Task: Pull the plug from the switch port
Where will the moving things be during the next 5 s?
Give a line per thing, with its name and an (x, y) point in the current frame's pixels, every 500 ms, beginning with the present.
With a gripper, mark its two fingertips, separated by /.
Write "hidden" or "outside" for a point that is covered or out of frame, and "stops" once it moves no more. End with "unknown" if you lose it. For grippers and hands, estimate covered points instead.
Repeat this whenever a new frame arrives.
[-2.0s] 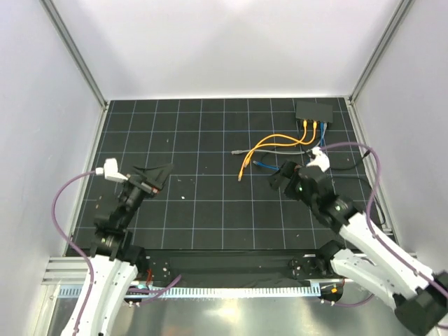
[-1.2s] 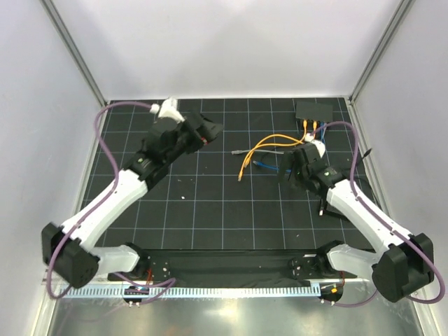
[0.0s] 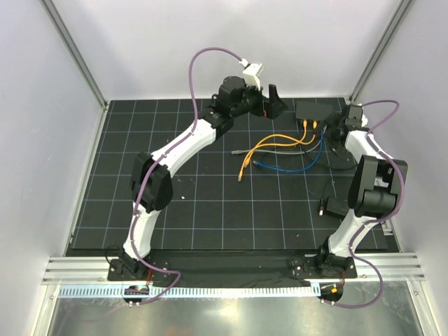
black network switch: (314, 112) (314, 112) (314, 112) (314, 112) (314, 114) (311, 123) (311, 128) (311, 134) stops
black ethernet cable: (323, 163) (323, 163) (323, 163) (323, 163) (322, 165) (317, 174) (315, 180) (313, 186) stops
blue ethernet cable: (302, 169) (302, 169) (302, 169) (302, 169) (302, 171) (302, 183) (302, 191) (303, 199) stops
left gripper: (288, 107)/(273, 85) (285, 114)/(273, 93) (281, 114)/(271, 94) (280, 116)/(271, 95) (283, 116)/(272, 96) (287, 121)/(277, 101) (293, 129)/(284, 110) (299, 137)/(290, 119) (297, 143)/(289, 125) (297, 140)/(287, 121) (289, 142)/(282, 120)
right gripper: (326, 125)/(332, 146) (316, 115)/(321, 139) (303, 121)/(311, 142) (306, 127)/(312, 146) (309, 136)/(313, 152) (313, 145)/(316, 162) (313, 140)/(319, 160) (313, 136)/(322, 158) (300, 139)/(311, 159) (298, 140)/(311, 160) (305, 121)/(319, 140)

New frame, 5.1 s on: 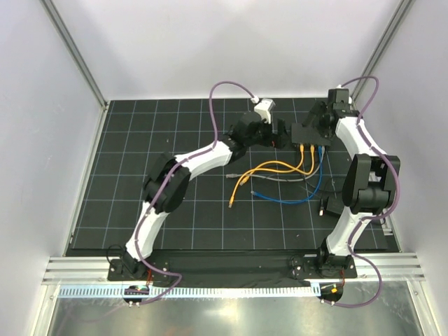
left gripper: (288, 142)/(281, 120) (293, 129)/(273, 110) (293, 138)/(275, 121) (291, 142)/(274, 125) (292, 146)/(277, 129) (292, 146)/(275, 130) (293, 146)/(274, 131) (293, 146)/(274, 131) (290, 146)/(274, 133) stops
right gripper: (306, 118)/(321, 136) (305, 114)/(319, 132) (307, 120)/(321, 137) (315, 130)/(326, 144) (315, 130)/(326, 144) (319, 128)/(331, 143) (322, 125)/(337, 142) (318, 130)/(332, 144) (316, 131)/(330, 144) (315, 133)/(329, 146) (314, 135)/(328, 148)

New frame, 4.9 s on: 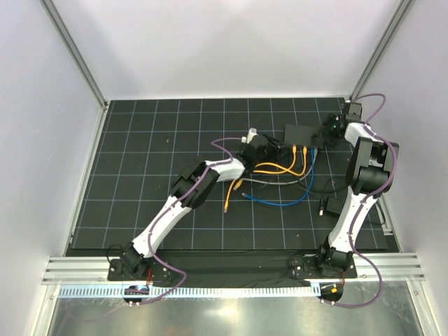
left gripper: (288, 147)/(272, 136) (288, 146)/(269, 132) (288, 146)/(270, 132) (288, 146)/(271, 132) (289, 146)/(272, 132) (289, 146)/(274, 133) (290, 146)/(275, 135) (290, 146)/(277, 137) (290, 147)/(280, 142) stops
right gripper: (314, 135)/(328, 148) (314, 135)/(328, 148) (314, 135)/(328, 148) (315, 136)/(329, 148) (310, 122)/(324, 134) (305, 121)/(318, 132) (305, 126)/(317, 137) (305, 127)/(316, 137) (304, 127)/(316, 137) (303, 127)/(316, 137) (300, 131)/(313, 140)

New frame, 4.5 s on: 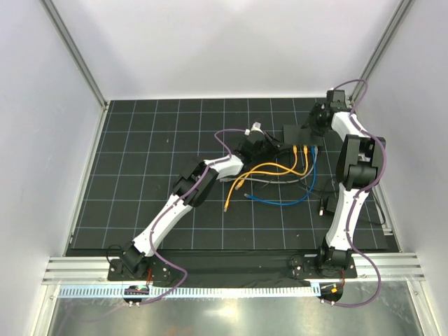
black ethernet cable: (307, 188) (307, 188) (307, 188) (307, 188) (307, 188) (307, 188) (304, 188) (299, 188) (290, 191) (276, 188) (257, 172)
blue ethernet cable: (298, 202) (298, 202) (298, 202) (298, 202) (298, 202) (298, 202) (295, 200) (293, 197) (293, 197) (292, 196) (288, 193)
left gripper: (288, 148)/(281, 142) (287, 148)/(281, 143) (287, 148)/(282, 143) (286, 148)/(282, 144) (286, 148)/(282, 144) (286, 148)/(282, 144) (283, 150)/(280, 145) (279, 152)/(277, 148) (269, 153)/(267, 149) (248, 148)/(247, 144) (226, 130)/(226, 126)
right gripper: (303, 127)/(316, 137) (300, 131)/(312, 140) (297, 136)/(309, 144) (294, 139)/(306, 146) (292, 139)/(303, 146) stops

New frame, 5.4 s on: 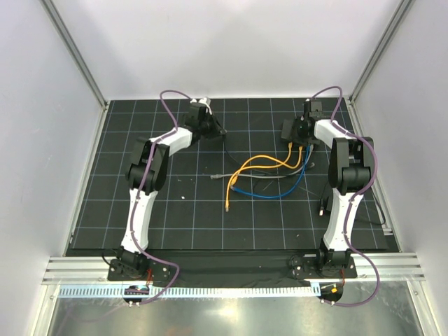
black ethernet cable: (255, 172) (257, 176) (260, 178) (264, 179) (270, 178) (264, 167) (253, 132) (234, 116) (196, 128) (193, 138) (193, 136)
left gripper: (223, 134)/(223, 130) (231, 136)/(231, 131) (237, 134)/(237, 129) (242, 132)/(241, 126) (250, 128)/(242, 120) (245, 116)/(227, 101) (238, 128)/(220, 111) (227, 139)/(213, 123) (206, 146)/(194, 128) (194, 153)/(186, 134) (202, 153)/(191, 133)
right gripper: (291, 136)/(303, 144) (285, 135)/(299, 142) (263, 132)/(270, 142) (244, 130)/(244, 144) (250, 139)/(252, 146) (261, 118)/(264, 125) (268, 88)/(271, 99) (254, 75)/(258, 89) (207, 87)/(213, 100) (203, 105)/(205, 112) (204, 103)/(212, 115)

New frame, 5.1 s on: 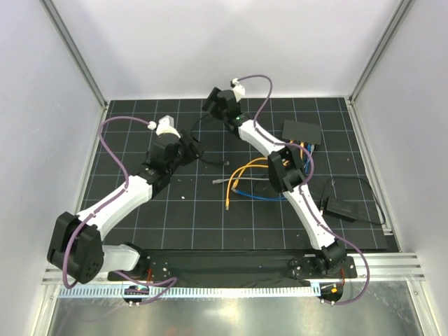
left gripper: (203, 153)/(191, 133) (240, 126)/(228, 107) (270, 133)/(258, 115) (283, 136)/(270, 118) (282, 139)/(270, 126) (283, 142)/(271, 129) (285, 143)/(272, 130) (286, 144)/(273, 130) (287, 144)/(274, 131) (290, 144)/(279, 135) (290, 145)/(283, 139)
right gripper: (204, 102)/(213, 116) (267, 91)/(280, 102) (292, 114)/(305, 126) (302, 128)/(315, 141) stops

